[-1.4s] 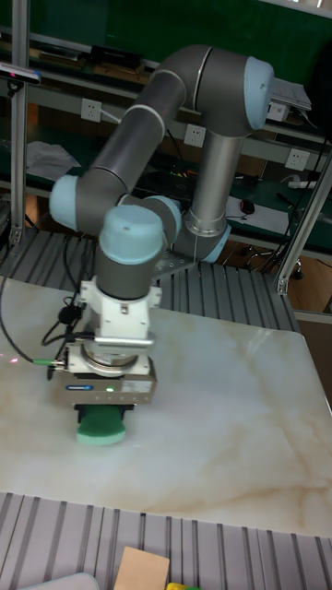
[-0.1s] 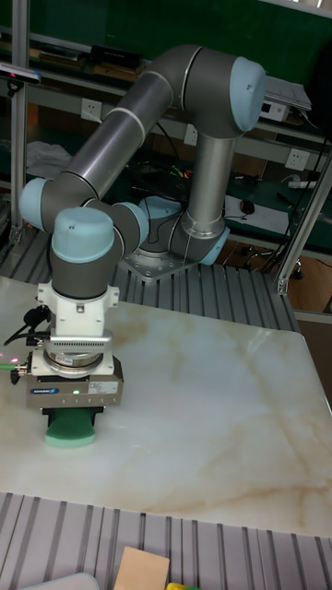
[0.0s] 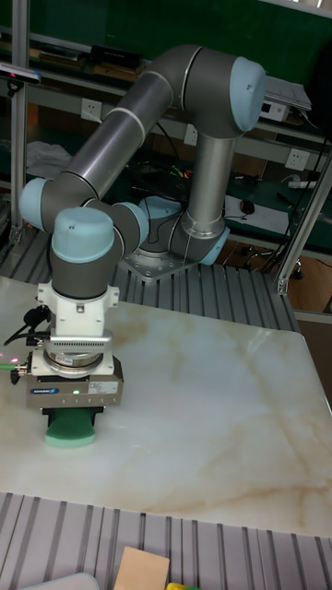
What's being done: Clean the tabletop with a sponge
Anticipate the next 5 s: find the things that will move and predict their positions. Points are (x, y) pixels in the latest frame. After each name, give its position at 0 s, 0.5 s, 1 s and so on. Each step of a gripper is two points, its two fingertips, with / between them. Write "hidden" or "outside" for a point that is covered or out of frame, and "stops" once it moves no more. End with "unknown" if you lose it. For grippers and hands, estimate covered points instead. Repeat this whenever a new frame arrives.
green sponge: (72, 421) (78, 423) (84, 425) (91, 427) (100, 429) (110, 431) (121, 433) (131, 436) (142, 439) (154, 443) (167, 446)
black two-finger gripper: (52, 425)/(92, 423) (58, 426)/(98, 425) (64, 428)/(104, 427) (71, 429)/(111, 429) (79, 430)/(120, 432) (90, 431)/(131, 434) (101, 433)/(142, 436) (111, 435)/(151, 439) (121, 438)/(161, 442) (134, 441)/(174, 446) (147, 444)/(187, 449)

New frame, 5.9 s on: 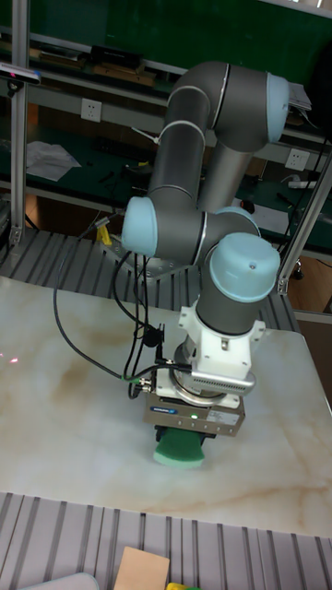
green sponge: (180, 441) (158, 434) (136, 428) (118, 422) (115, 424) (111, 424) (105, 422) (98, 421) (94, 420) (91, 420) (77, 419)
black two-finger gripper: (159, 439)/(201, 445) (136, 434)/(179, 438) (113, 428)/(157, 430) (94, 424)/(139, 425) (91, 426)/(136, 426) (88, 427)/(133, 427) (81, 425)/(126, 424) (75, 424)/(120, 424) (71, 423)/(116, 423) (68, 422)/(113, 423) (55, 421)/(100, 422)

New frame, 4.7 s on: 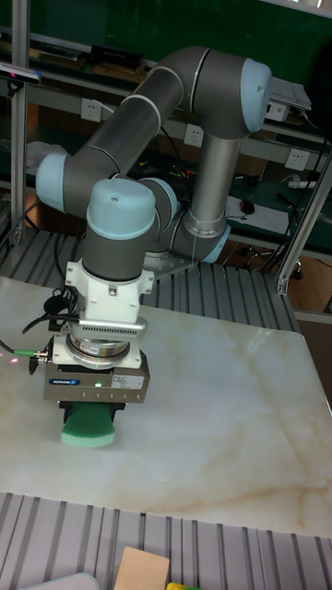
green sponge: (89, 419) (70, 418) (50, 418) (49, 425) (52, 436) (63, 445) (76, 455) (89, 465) (96, 469) (100, 470) (103, 469)
black two-finger gripper: (66, 421)/(112, 423) (47, 421)/(92, 421) (28, 420)/(72, 420) (27, 428)/(71, 428) (30, 437)/(74, 439) (42, 447)/(85, 449) (54, 457)/(98, 458) (67, 468)/(112, 468) (74, 471)/(118, 471) (78, 472)/(121, 472) (81, 472)/(125, 472)

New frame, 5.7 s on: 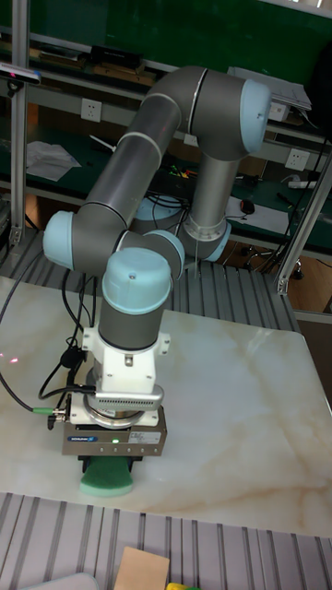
green sponge: (107, 469) (115, 469) (122, 469) (129, 469) (135, 469) (140, 469) (148, 469) (157, 468) (150, 466) (139, 464) (128, 461)
black two-finger gripper: (86, 471)/(129, 472) (93, 471)/(136, 472) (100, 471)/(144, 472) (107, 470)/(151, 472) (113, 470)/(156, 472) (118, 469)/(162, 472) (126, 469)/(169, 472) (134, 468)/(178, 472) (127, 466)/(171, 470) (117, 465)/(161, 467) (106, 462)/(150, 463)

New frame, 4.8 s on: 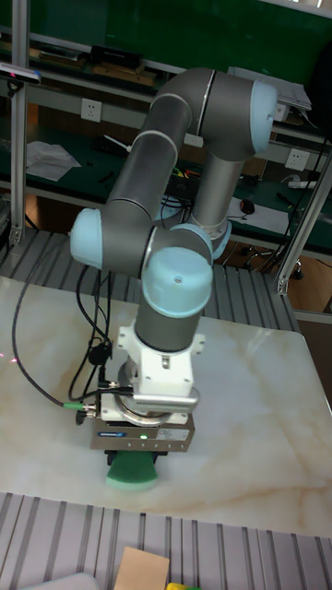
green sponge: (133, 462) (114, 457) (93, 453) (81, 456) (86, 461) (92, 467) (94, 467) (97, 468) (100, 469) (104, 470) (108, 472)
black two-finger gripper: (110, 464)/(155, 465) (92, 459)/(136, 459) (71, 456)/(115, 453) (59, 460)/(103, 457) (64, 465)/(108, 462) (70, 470)/(114, 468) (73, 470)/(117, 468) (76, 471)/(120, 469) (79, 472)/(123, 471) (82, 473)/(126, 472) (86, 474)/(130, 474)

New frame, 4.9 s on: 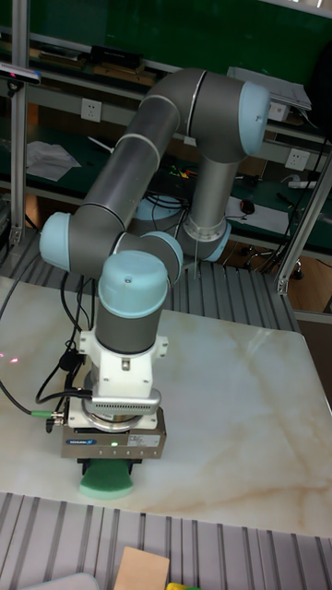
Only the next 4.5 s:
green sponge: (107, 471) (112, 473) (119, 474) (127, 474) (134, 475) (139, 476) (145, 476) (150, 473) (157, 466) (164, 458)
black two-finger gripper: (85, 473)/(129, 474) (90, 474)/(133, 476) (97, 475)/(141, 477) (105, 475)/(149, 478) (112, 476)/(156, 479) (117, 476)/(161, 479) (123, 476)/(166, 480) (128, 473)/(172, 477) (135, 466)/(179, 470) (143, 458)/(186, 462)

